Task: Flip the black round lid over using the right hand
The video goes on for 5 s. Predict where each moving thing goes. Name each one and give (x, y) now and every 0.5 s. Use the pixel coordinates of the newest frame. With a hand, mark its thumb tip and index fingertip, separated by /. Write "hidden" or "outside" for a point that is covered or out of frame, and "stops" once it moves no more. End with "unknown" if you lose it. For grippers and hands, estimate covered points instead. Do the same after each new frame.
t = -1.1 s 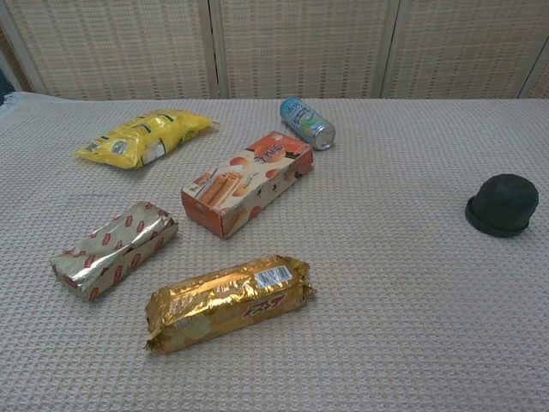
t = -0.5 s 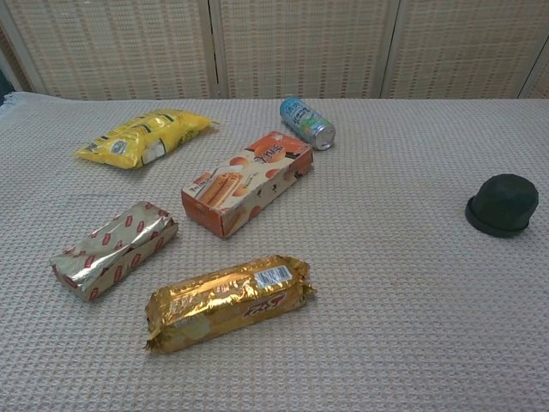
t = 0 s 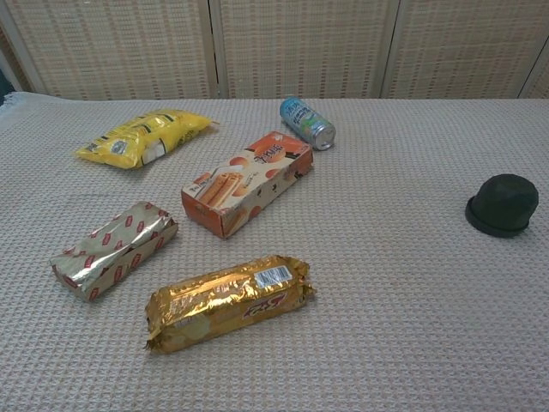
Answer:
black dome-shaped lid: (504, 203) (504, 203) (504, 203) (504, 202) (506, 201) (507, 189) (502, 149) (504, 116) hidden (508, 118) (516, 156)
black round tray: (498, 217) (498, 217) (498, 217) (498, 217) (502, 216) (503, 203) (493, 163) (490, 132) hidden (494, 133) (507, 170)
right robot hand: outside outside (529, 206)/(497, 152) (507, 216)/(469, 173) (511, 217)/(470, 183) (509, 206)/(477, 179) (500, 171)/(473, 134) (495, 142)/(474, 98) outside (499, 139)/(480, 98) (513, 177)/(488, 138)

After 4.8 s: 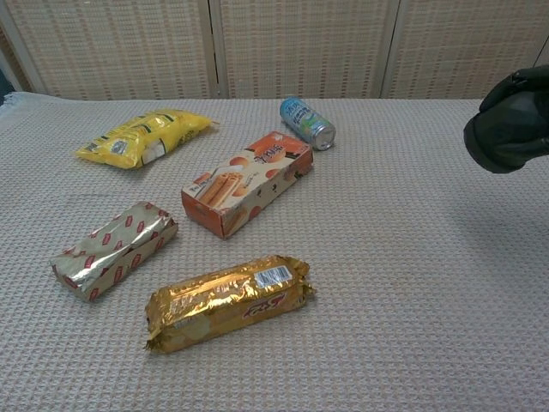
black dome-shaped lid: (508, 129) (529, 196) (511, 200) (501, 206) (508, 214) (514, 214) (516, 213) (515, 210) (511, 201) (515, 185) (547, 192)
black round tray: (495, 144) (524, 208) (503, 213) (492, 221) (500, 229) (506, 227) (508, 226) (507, 225) (504, 222) stops
right robot hand: (501, 150)/(480, 109) (532, 218)/(499, 182) (514, 220)/(480, 186) (503, 225)/(470, 194) (503, 236)/(474, 204) (523, 236)/(472, 187) (533, 231)/(477, 165) (534, 222)/(490, 172) (532, 210)/(497, 173) (517, 191)/(497, 153) outside

